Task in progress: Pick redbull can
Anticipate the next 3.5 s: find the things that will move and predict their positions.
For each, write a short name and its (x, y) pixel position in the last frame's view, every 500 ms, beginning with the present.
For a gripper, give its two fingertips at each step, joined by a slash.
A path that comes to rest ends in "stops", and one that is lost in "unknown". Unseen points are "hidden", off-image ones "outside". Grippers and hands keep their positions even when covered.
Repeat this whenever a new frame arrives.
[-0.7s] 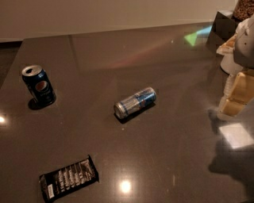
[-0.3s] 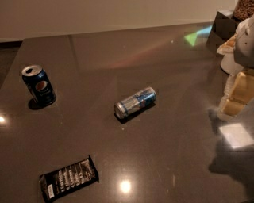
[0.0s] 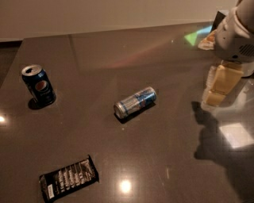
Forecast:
robot gripper: (200, 47)/(206, 108) (176, 50)/(189, 108) (159, 58)/(177, 111) (144, 68)/(167, 116) (129, 77)/(157, 121) (126, 86)/(150, 120) (129, 93)/(143, 114) (131, 96)/(141, 110)

